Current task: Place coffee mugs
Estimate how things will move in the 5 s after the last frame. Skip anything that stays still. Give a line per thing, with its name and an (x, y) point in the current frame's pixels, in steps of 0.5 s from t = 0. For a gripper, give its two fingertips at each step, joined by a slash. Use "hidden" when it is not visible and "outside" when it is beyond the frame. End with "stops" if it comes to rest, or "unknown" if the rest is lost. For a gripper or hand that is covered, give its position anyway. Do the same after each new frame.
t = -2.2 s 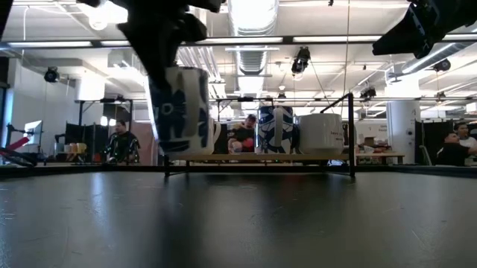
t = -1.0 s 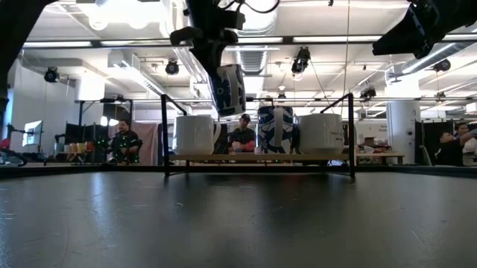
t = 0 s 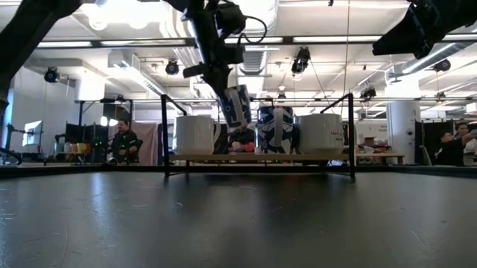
blue floral mug: (236, 106) (234, 118) (233, 127) (233, 131) (234, 131) (233, 132) (232, 134) (234, 134) stops
left gripper: (224, 102)/(230, 99) (222, 113)/(228, 110) (222, 122)/(227, 120) (221, 125)/(227, 123) (221, 126)/(227, 124) (221, 126)/(227, 124) (223, 125)/(227, 123) (225, 124)/(229, 121) (226, 121)/(229, 119) (225, 114)/(229, 113) (224, 108)/(228, 106)

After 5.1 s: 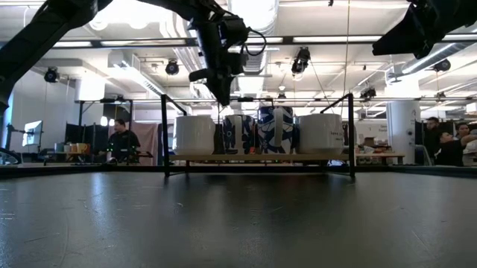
left gripper: (224, 106)/(228, 105) (225, 109)/(229, 107) (227, 117)/(231, 115) (233, 120)/(236, 119) (243, 121)/(246, 120) (238, 124)/(242, 123) (231, 126)/(235, 125) (224, 128)/(228, 127) (221, 125)/(225, 124) (225, 115)/(229, 114) (234, 102)/(240, 101)

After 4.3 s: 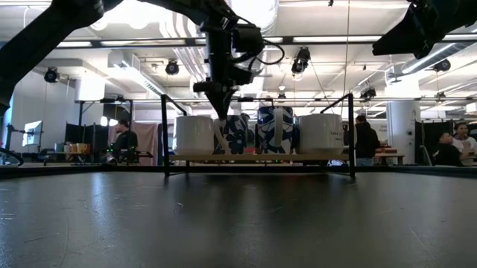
left gripper: (221, 121)/(225, 119) (231, 107)/(236, 106) (240, 94)/(247, 93) (227, 86)/(236, 86) (169, 71)/(180, 70) (167, 58)/(175, 59) (113, 36)/(120, 35) (59, 15)/(65, 12) outside outside outside
right gripper: (373, 54)/(373, 45) (373, 54)/(373, 45) (373, 54)/(373, 45) (373, 54)/(373, 45) (373, 52)/(372, 44) (367, 47)/(363, 37) outside outside outside outside outside

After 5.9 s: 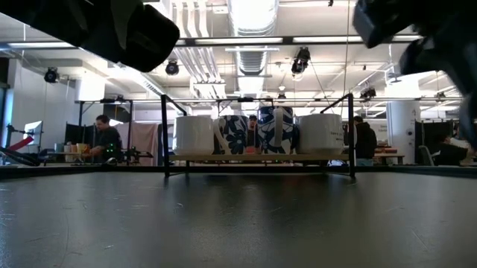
round black mug: (474, 123) (404, 130) (334, 137) (295, 140) (272, 140) (279, 138) (282, 139) stops
left gripper: outside outside (147, 74)/(154, 67) (147, 77)/(154, 70) (146, 79)/(154, 73) (144, 79)/(152, 73) (145, 81)/(153, 75) (146, 83)/(154, 77) (177, 93)/(185, 88) (208, 104)/(217, 98) (233, 115)/(242, 110)
right gripper: (473, 108)/(476, 103) (388, 116)/(395, 112) (304, 125)/(313, 120) (272, 121)/(280, 118) (259, 115)/(267, 113) (273, 109)/(281, 107) (295, 103)/(302, 101) (317, 98)/(322, 95) (331, 107)/(335, 105) (344, 117)/(348, 115) (353, 124)/(357, 123)

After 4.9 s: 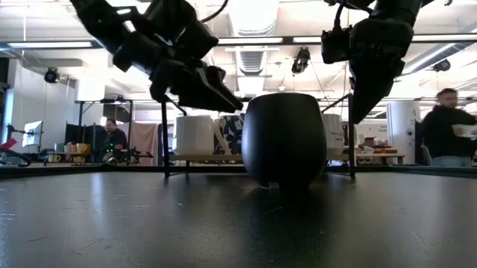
round black mug: (284, 141) (284, 140) (283, 139) (271, 137) (247, 137) (221, 139) (221, 123) (227, 103) (215, 80) (207, 94) (207, 118)
left gripper: (233, 112)/(242, 107) (235, 126)/(243, 119) (237, 139)/(244, 132) (229, 140)/(237, 133) (212, 128)/(219, 123) (193, 115)/(200, 111) (191, 107)/(198, 103) (194, 100)/(200, 97) (189, 81)/(194, 76) (184, 94)/(188, 88) (187, 121)/(192, 111)
right gripper: (354, 124)/(358, 123) (350, 125)/(354, 124) (347, 126)/(351, 125) (342, 127)/(347, 126) (342, 126)/(343, 124) (343, 124)/(340, 121) (347, 126)/(344, 122) (352, 128)/(349, 124) stops

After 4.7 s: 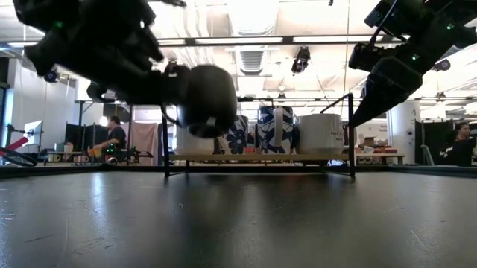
round black mug: (205, 100) (209, 130) (205, 140) (205, 144) (205, 142) (198, 144) stops
left gripper: (183, 98)/(188, 92) (189, 136)/(195, 123) (190, 139)/(195, 125) (189, 136)/(194, 120) (182, 130)/(188, 115) (173, 129)/(180, 120) (170, 111)/(180, 103) (179, 87)/(185, 82) (182, 104)/(193, 101) (185, 113)/(195, 109) (189, 122)/(197, 118)

